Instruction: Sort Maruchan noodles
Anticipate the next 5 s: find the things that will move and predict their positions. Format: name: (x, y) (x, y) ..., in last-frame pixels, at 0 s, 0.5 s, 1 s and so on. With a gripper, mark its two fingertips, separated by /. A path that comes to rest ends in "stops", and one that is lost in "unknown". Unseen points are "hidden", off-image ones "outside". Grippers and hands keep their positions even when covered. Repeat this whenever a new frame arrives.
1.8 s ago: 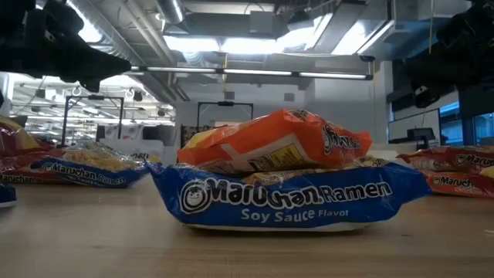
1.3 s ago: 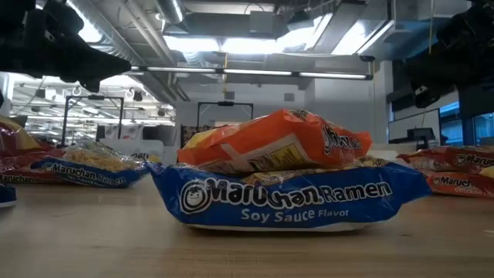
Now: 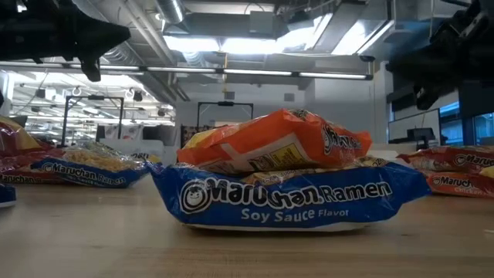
robot's left gripper: (130, 34)/(130, 32) (140, 35)/(140, 33) (153, 51)/(152, 51) (162, 66)/(162, 66) (213, 77)/(213, 77) (257, 112)/(257, 111) (264, 152)/(264, 152) (263, 154)/(263, 154) (262, 154)/(263, 154) (262, 154)/(263, 154) (253, 127)/(255, 125)
robot's right gripper: (389, 63)/(387, 67) (368, 67)/(367, 71) (331, 86)/(333, 103) (308, 122)/(314, 140) (305, 138)/(312, 155) (303, 135)/(309, 152) (303, 134)/(309, 152) (291, 119)/(294, 141) (274, 130)/(277, 147) (275, 137)/(275, 139) (279, 132)/(279, 133)

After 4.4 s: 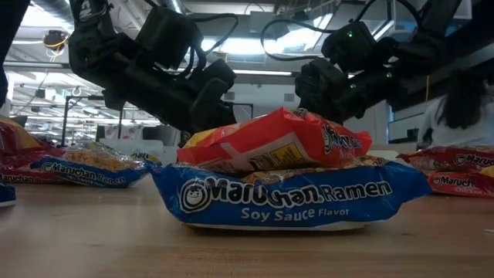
blue soy sauce ramen packet: hidden hidden (284, 105) (279, 81) (275, 60) (273, 42) (269, 42) (264, 50) (260, 57) (257, 59) (255, 64)
robot's left gripper: (263, 154)/(263, 154) (259, 134)/(260, 132) (224, 114)/(227, 108) (220, 91)/(221, 73) (236, 69)/(238, 52) (234, 56)/(232, 36) (244, 54)/(240, 31) (244, 58)/(244, 38) (242, 68)/(244, 55) (243, 62)/(244, 59) (241, 72)/(241, 70)
robot's right gripper: (275, 137)/(275, 140) (277, 135)/(277, 136) (288, 110)/(287, 111) (282, 62)/(282, 63) (278, 43)/(278, 44) (281, 31)/(280, 33) (268, 35)/(268, 37) (265, 48)/(265, 49) (258, 48)/(258, 49) (260, 42)/(260, 50) (287, 29)/(284, 45)

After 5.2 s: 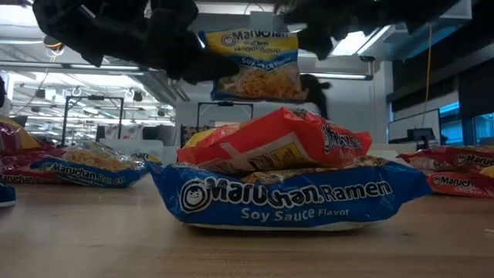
blue soy sauce ramen packet: (254, 66) (250, 74) (250, 86) (253, 85) (271, 74) (331, 76) (361, 114) (363, 130) (351, 132) (340, 116) (354, 132)
robot's left gripper: (239, 73)/(239, 72) (235, 83)/(235, 83) (232, 94)/(231, 94) (232, 94)/(231, 93) (219, 75)/(217, 73) (200, 76)/(197, 73) stops
robot's right gripper: (282, 15)/(277, 37) (246, 27)/(242, 50) (246, 79)/(244, 92) (248, 93)/(247, 95) (265, 70)/(265, 71) (330, 78)/(330, 78) (356, 119)/(357, 119) (358, 136)/(359, 135) (345, 134)/(345, 134) (329, 117)/(329, 117) (347, 134)/(348, 134)

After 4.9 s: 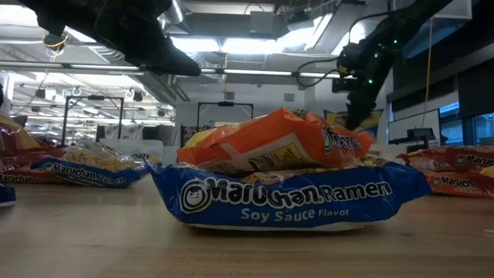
blue soy sauce ramen packet: (354, 131) (358, 134) (367, 139) (371, 147) (367, 150) stops
robot's left gripper: (201, 73)/(198, 69) (201, 73)/(198, 69) (201, 72)/(199, 68) (201, 72)/(199, 68) (202, 70)/(200, 66) (203, 68)/(201, 64) (204, 66)/(202, 62) (205, 60)/(203, 55) (202, 84)/(197, 76) (181, 109)/(171, 101) (171, 103)/(159, 93)
robot's right gripper: (345, 133)/(345, 133) (353, 135)/(354, 135) (360, 145)/(360, 145) (364, 155)/(364, 154) (356, 155)/(356, 154) (354, 152)/(354, 147) (359, 130)/(361, 128) (313, 94)/(311, 101) (299, 26)/(290, 51) (348, 88)/(321, 103) (434, 82)/(388, 117)

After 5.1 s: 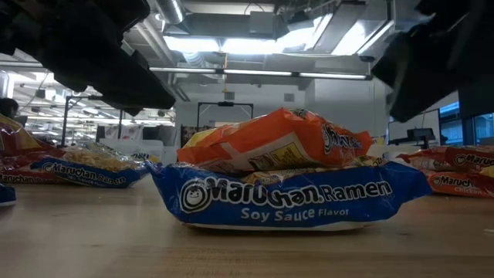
blue soy sauce ramen packet: (94, 166) (94, 166) (95, 166) (97, 165) (95, 162) (110, 163) (168, 134) (191, 108) (195, 102) (199, 95) (203, 92)
blue soy sauce ramen packet: (287, 195) (287, 195) (282, 195) (276, 195) stops
robot's left gripper: (173, 103)/(162, 93) (155, 62)/(148, 51) (144, 130)/(143, 124) (126, 168)/(122, 164) (124, 179)/(121, 177) (143, 161)/(143, 161) (185, 103)/(185, 103) (199, 77)/(199, 77) (200, 73)/(200, 73) (206, 60)/(206, 60) (207, 56)/(206, 55)
robot's right gripper: (459, 76)/(404, 114) (369, 81)/(348, 101) (360, 129)/(342, 137) (352, 132)/(336, 139) (347, 131)/(332, 137) (347, 122)/(333, 130) (317, 48)/(315, 67) (237, 85)/(250, 98) (210, 72)/(224, 89) (201, 82)/(214, 99) (201, 83)/(206, 90)

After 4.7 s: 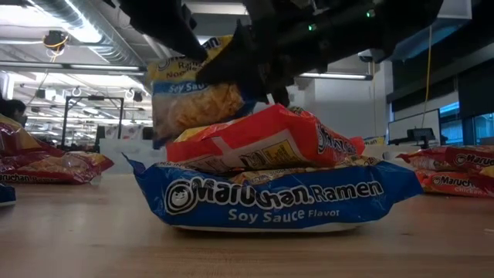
blue soy sauce ramen packet: (201, 92) (205, 92) (284, 57) (274, 32) (263, 14) (248, 6) (229, 27) (222, 46) (220, 54) (221, 51) (267, 40)
robot's left gripper: (207, 59)/(207, 59) (202, 45)/(197, 40) (183, 27)/(177, 16) (216, 47)/(211, 25) (243, 32)/(241, 6) (245, 26)/(243, 5) (224, 43)/(222, 31) (205, 83)/(199, 81) (210, 76)/(205, 72) (210, 76)/(204, 71) (173, 56)/(161, 43)
robot's right gripper: (198, 79)/(209, 93) (211, 81)/(217, 88) (283, 47)/(284, 56) (279, 13)/(279, 23) outside/(275, 10) outside (265, 10)/(268, 29) outside/(256, 23) (209, 43)/(221, 59) (210, 60)/(213, 64) (257, 46)/(257, 48)

